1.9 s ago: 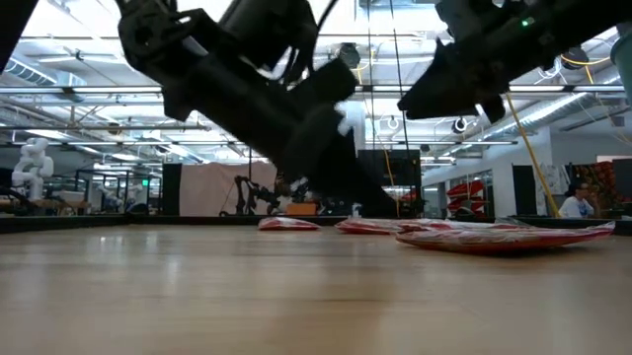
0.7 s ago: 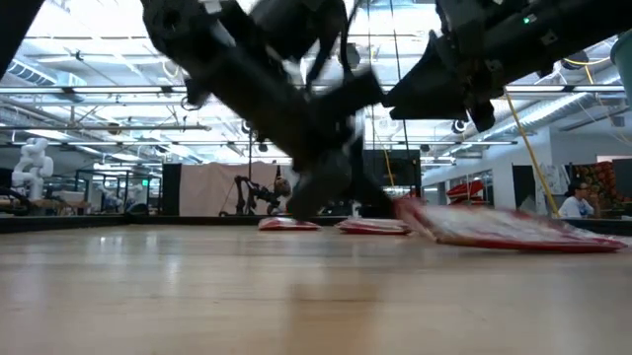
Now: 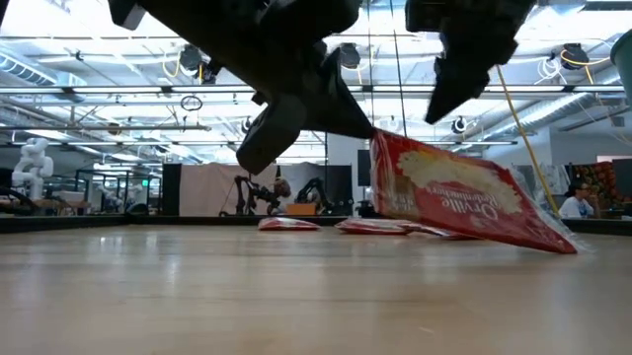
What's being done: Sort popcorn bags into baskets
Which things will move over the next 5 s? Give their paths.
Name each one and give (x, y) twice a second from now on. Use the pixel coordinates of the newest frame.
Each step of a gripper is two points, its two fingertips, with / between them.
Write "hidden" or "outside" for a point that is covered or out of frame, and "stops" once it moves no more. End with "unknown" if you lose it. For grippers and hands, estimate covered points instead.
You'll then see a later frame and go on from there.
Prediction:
red popcorn bag: (462, 192) (462, 174) (461, 171) (468, 148) (494, 69) hidden hidden hidden hidden hidden hidden
robot's left gripper: (371, 131)/(371, 131) (383, 87)/(383, 87) (385, 81)/(385, 81) (382, 75)/(383, 84) (341, 54)/(348, 70) (317, 125)/(317, 133) (318, 130)/(318, 138) (319, 132)/(318, 139) (319, 132)/(318, 139) (330, 132)/(329, 137) (342, 126)/(342, 130)
robot's right gripper: (424, 124)/(424, 132) (448, 120)/(435, 139) (455, 153)/(444, 167) (459, 141)/(458, 143) (488, 32)/(488, 34) outside outside outside outside outside (467, 42)/(466, 55)

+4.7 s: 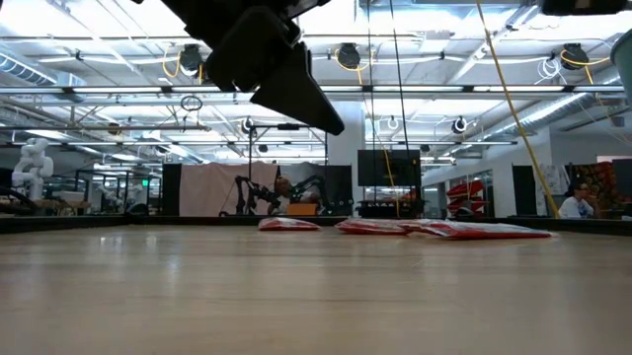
red popcorn bag: (476, 230) (476, 230) (476, 230) (477, 230) (459, 232) (429, 233) (430, 232) (434, 232) (416, 208) (401, 183) (395, 173)
red popcorn bag: (383, 227) (383, 227) (383, 227) (383, 227) (376, 227) (367, 227) stops
robot's left gripper: (341, 126)/(340, 129) (343, 128)/(343, 133) (353, 136)/(355, 140) (357, 180)/(359, 186) (370, 177)/(373, 182) (373, 188)/(375, 197) (373, 225)/(379, 243) (376, 244)/(376, 245) (365, 195)/(365, 195) (352, 137)/(352, 137) (358, 112)/(358, 112)
robot's right gripper: outside/(622, 10) (420, 54)/(425, 58) (411, 160)/(419, 158) (415, 213)/(424, 213) (411, 234)/(421, 237) (379, 216)/(386, 222) (376, 180)/(382, 186) (383, 180)/(389, 185) (411, 187)/(417, 193) (419, 163)/(421, 168) (419, 158)/(424, 163)

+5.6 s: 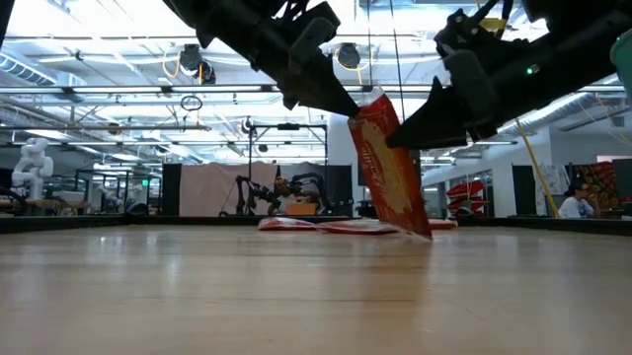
red popcorn bag: (390, 165) (395, 163) (416, 159) (431, 153) (415, 141) (404, 134) (376, 126) (318, 91) (309, 62) (346, 64) (362, 65)
robot's left gripper: (357, 113)/(357, 113) (359, 109)/(359, 109) (347, 123)/(350, 120) (384, 45)/(391, 36) (380, 75)/(381, 68) (378, 94)/(381, 88) (376, 88)/(376, 87) (287, 58)/(287, 58) (257, 45)/(257, 45) (304, 35)/(304, 35) (311, 52)/(311, 52)
robot's right gripper: (386, 154)/(396, 157) (392, 150)/(393, 150) (408, 126)/(408, 127) (425, 131)/(425, 132) (414, 125)/(414, 126) (403, 104)/(403, 105) (399, 104)/(399, 105) (389, 82)/(393, 93) (370, 52)/(375, 66) (362, 44)/(367, 57) (389, 55)/(391, 70)

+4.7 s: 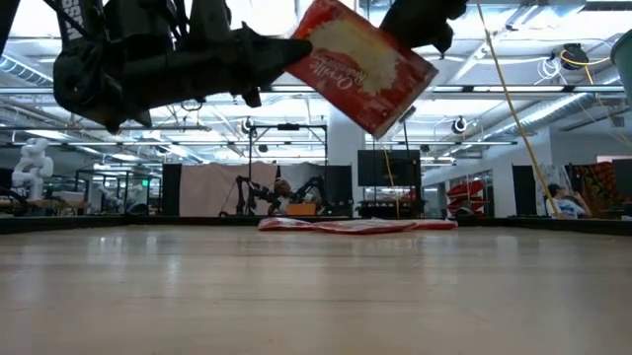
red popcorn bag: (360, 65) (363, 65) (365, 65) (425, 35) hidden hidden hidden hidden hidden hidden hidden
robot's left gripper: (311, 46)/(311, 45) (311, 53)/(311, 53) (317, 45)/(317, 43) (322, 68)/(321, 56) (322, 83)/(319, 69) stops
robot's right gripper: (373, 43)/(378, 57) (385, 57)/(388, 72) (367, 85)/(368, 89) (426, 74)/(427, 76) outside outside outside outside outside outside outside

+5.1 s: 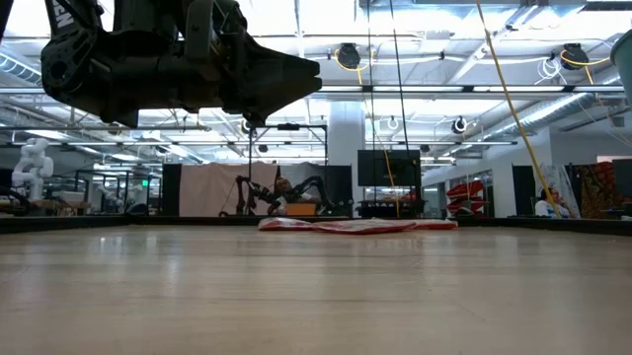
red popcorn bag: (363, 227) (363, 227) (363, 227) (363, 227) (363, 227) (364, 227) (367, 226) (371, 220) (377, 204) (383, 193) (395, 182)
robot's left gripper: (322, 82)/(319, 68) (322, 83)/(319, 70) (322, 99)/(320, 88) (326, 138)/(331, 133) (313, 185)/(322, 184) (309, 196)/(324, 191) (323, 225)/(338, 225) (332, 233)/(333, 234) (337, 183)/(337, 183) (345, 156)/(345, 156) (358, 131)/(358, 131)
robot's right gripper: outside outside outside outside (425, 113)/(425, 113) (425, 163)/(425, 163) (423, 163)/(423, 163) (421, 158)/(421, 158) (392, 120)/(392, 120) (397, 130)/(399, 132) (407, 141)/(411, 149)

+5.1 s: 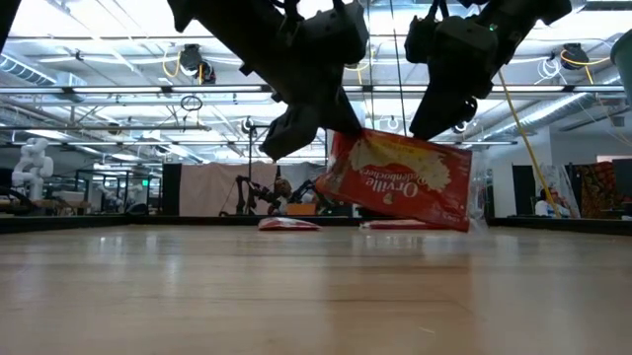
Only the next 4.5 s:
red popcorn bag: (399, 179) (402, 177) (412, 169) (434, 41) hidden hidden hidden hidden hidden hidden
robot's left gripper: (360, 129)/(360, 129) (366, 120)/(366, 120) (360, 101)/(363, 109) (280, 88)/(285, 92) (238, 135)/(240, 139) (251, 124)/(254, 125) (251, 124)/(254, 125) (251, 125)/(254, 125) (255, 120)/(257, 121) (258, 117)/(261, 117)
robot's right gripper: (408, 141)/(412, 150) (414, 160)/(414, 163) (423, 149)/(423, 149) (442, 42)/(442, 43) outside outside outside outside outside outside

